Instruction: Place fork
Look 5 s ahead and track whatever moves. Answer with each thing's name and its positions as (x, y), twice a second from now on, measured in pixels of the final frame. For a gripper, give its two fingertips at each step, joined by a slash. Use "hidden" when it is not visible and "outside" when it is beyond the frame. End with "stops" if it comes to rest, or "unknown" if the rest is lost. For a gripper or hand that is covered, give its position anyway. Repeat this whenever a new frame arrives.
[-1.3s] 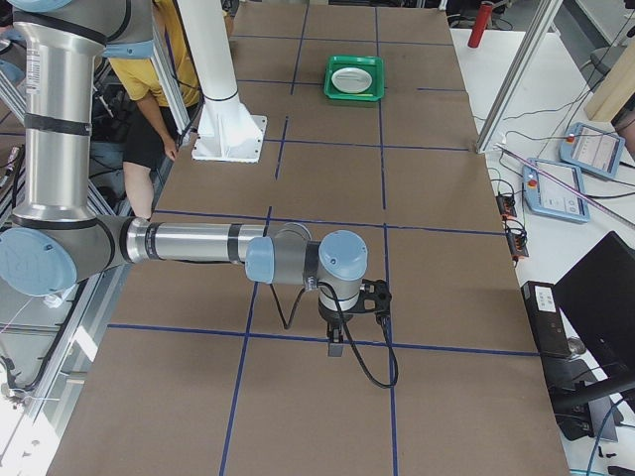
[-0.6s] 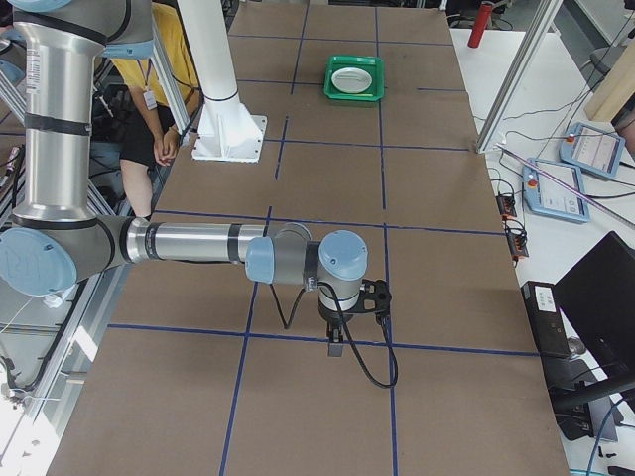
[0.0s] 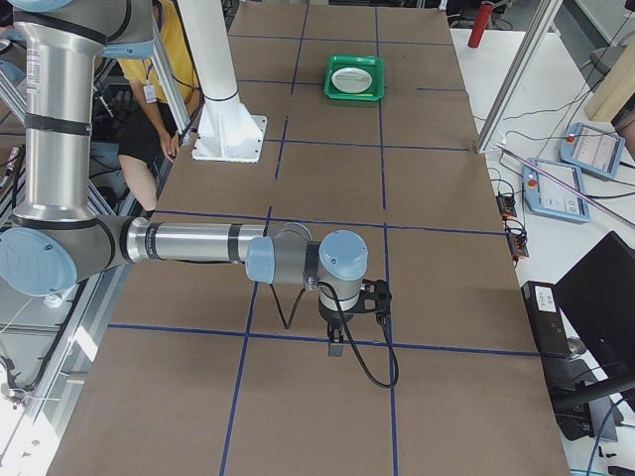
pale plastic fork: (352, 78) (352, 78) (352, 78) (352, 78) (352, 78) (352, 78) (354, 75) (356, 69) stops
right gripper: outside outside (360, 60)/(360, 57) (357, 69)/(357, 66) (354, 77)/(354, 74) (353, 80)/(353, 77) (354, 77)/(354, 74) (356, 71)/(356, 68) (357, 67)/(357, 64) stops

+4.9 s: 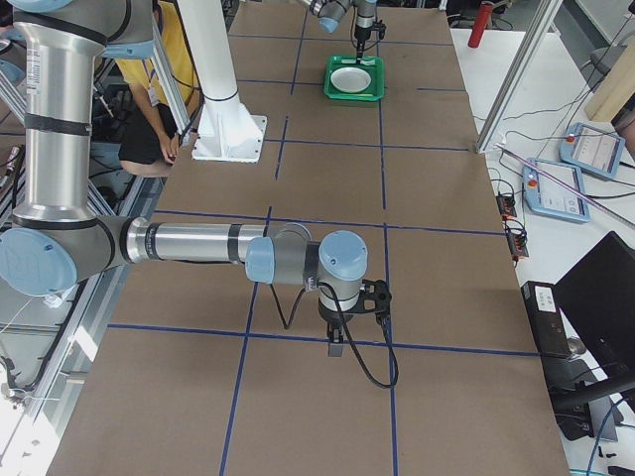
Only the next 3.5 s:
right gripper: (358, 64)/(358, 62) (358, 64)/(358, 62) (363, 45)/(363, 42) (371, 11)/(371, 8) outside outside outside outside

